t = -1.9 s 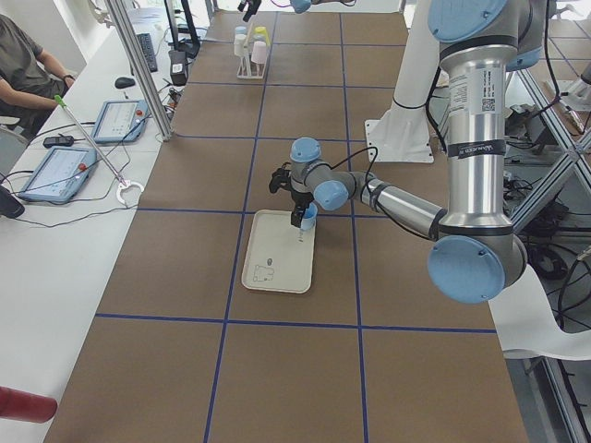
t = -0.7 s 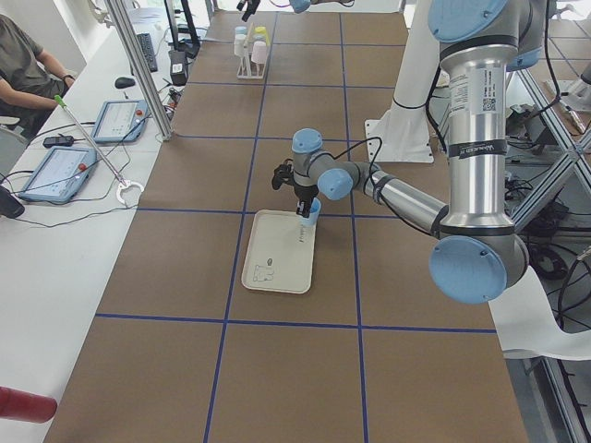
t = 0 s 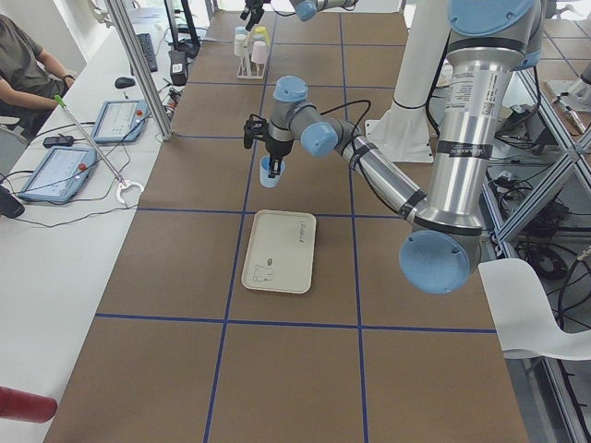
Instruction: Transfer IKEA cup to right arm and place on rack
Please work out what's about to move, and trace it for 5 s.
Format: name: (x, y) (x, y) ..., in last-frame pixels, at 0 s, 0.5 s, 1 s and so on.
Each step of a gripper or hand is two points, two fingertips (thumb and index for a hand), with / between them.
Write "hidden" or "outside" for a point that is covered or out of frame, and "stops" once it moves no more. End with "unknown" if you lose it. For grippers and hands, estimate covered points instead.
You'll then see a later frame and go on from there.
light blue cup: (271, 173) (257, 147) (243, 122) (231, 97) (240, 81) (250, 69) (256, 63) (256, 63) (258, 61) (260, 59) (262, 58)
robot's left gripper: (273, 179)/(273, 179) (257, 146)/(257, 145) (246, 130)/(246, 129) (240, 108)/(240, 108) (249, 90)/(248, 90) (260, 75)/(260, 75) (264, 71)/(264, 71) (263, 70)/(263, 70) (265, 68)/(264, 67) (268, 67)/(268, 67) (270, 66)/(270, 65)
robot's right gripper: (243, 20)/(248, 30) (249, 37)/(254, 49) (256, 43)/(260, 58) (255, 41)/(260, 59) (254, 41)/(259, 60) (254, 37)/(260, 60) (256, 41)/(261, 63) stops

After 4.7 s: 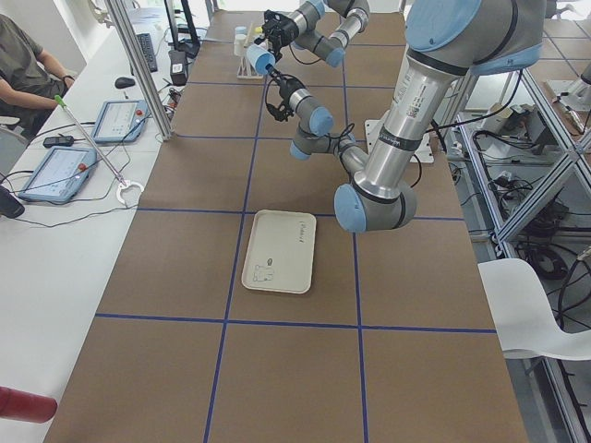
light blue cup: (260, 58) (263, 59) (266, 59) (267, 58) (267, 57) (267, 57) (268, 56) (260, 48) (247, 36) (239, 33) (232, 30)
robot's left gripper: (268, 67)/(268, 66) (272, 66)/(272, 66) (274, 66)/(274, 65) (275, 64)/(274, 64) (275, 63)/(275, 63) (275, 62)/(275, 62) (278, 65)/(272, 59) (282, 68)/(270, 55) (285, 70)/(274, 55) (277, 79)/(269, 60) (269, 92)/(264, 68)
robot's right gripper: (257, 45)/(260, 66) (257, 46)/(260, 66) (257, 46)/(260, 66) (256, 46)/(260, 66) (256, 47)/(260, 66) (256, 49)/(259, 66) (256, 50)/(259, 64) (249, 42)/(252, 57) (235, 28)/(237, 41) (225, 28)/(228, 34) (218, 25)/(222, 25)

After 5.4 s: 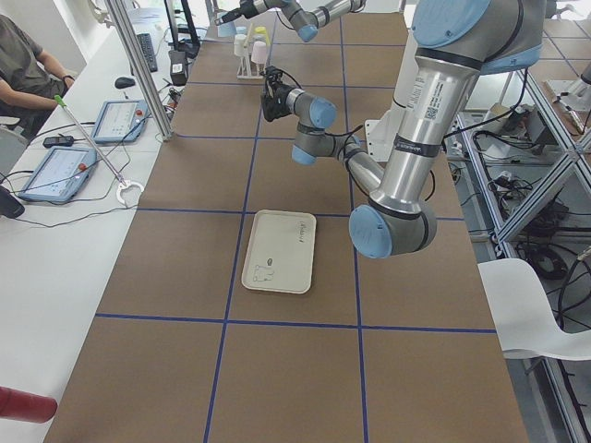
light blue cup: (226, 28) (227, 27) (228, 26) (228, 28) (229, 30) (229, 33) (230, 34) (232, 35) (233, 36) (235, 37) (236, 40)
robot's left gripper: (265, 101)/(262, 75) (260, 114)/(261, 87) (259, 132)/(262, 105) stops
robot's right gripper: (217, 23)/(222, 19) (220, 24)/(224, 17) (222, 31)/(226, 22) (222, 36)/(226, 27) (222, 37)/(225, 28) (223, 38)/(226, 30) (225, 41)/(228, 32) (227, 41)/(230, 32) (228, 42)/(231, 33) stops

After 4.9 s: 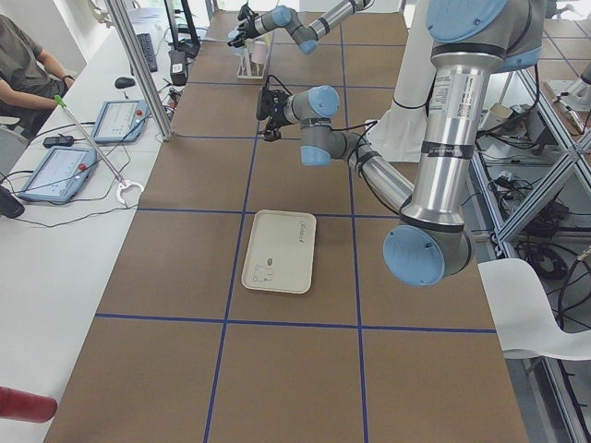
light blue cup: (235, 40) (237, 47) (237, 53) stops
hand on the left: (61, 102)/(63, 106) (61, 102)/(63, 106) (61, 102)/(63, 106) (61, 102)/(63, 106) (61, 102)/(63, 106) (61, 102)/(63, 106) (57, 95)/(62, 100) (50, 81)/(60, 88) (42, 67)/(58, 76) (41, 67)/(58, 76) (45, 77)/(61, 86)
robot's left gripper: (260, 132)/(263, 106) (260, 132)/(263, 106) (260, 132)/(263, 106) (260, 131)/(263, 105) (254, 136)/(260, 110) (238, 162)/(249, 139) (219, 213)/(238, 191) (211, 270)/(234, 247) (219, 299)/(241, 273) (226, 320)/(246, 292) (232, 328)/(250, 298)
robot's right gripper: (230, 45)/(233, 36) (230, 46)/(233, 37) (231, 48)/(235, 36) (231, 41)/(234, 29) (237, 13)/(239, 2) outside outside outside (289, 2)/outside (299, 8)/(297, 0) (298, 9)/(297, 1)

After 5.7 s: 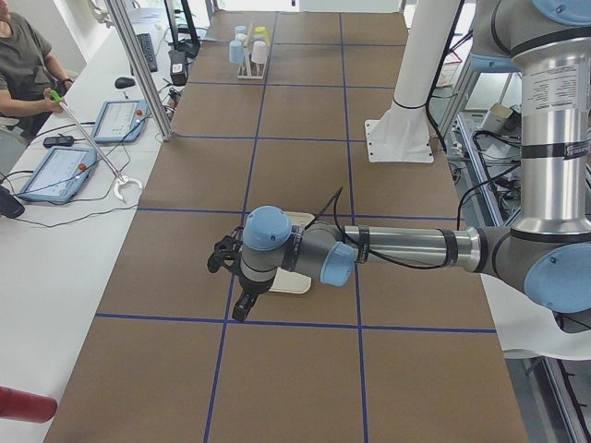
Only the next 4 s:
robot's left gripper: (242, 316)/(259, 287) (250, 319)/(267, 290) (262, 321)/(276, 290) (262, 320)/(276, 289) (262, 320)/(276, 289) (262, 321)/(275, 289) (262, 319)/(271, 287) stops

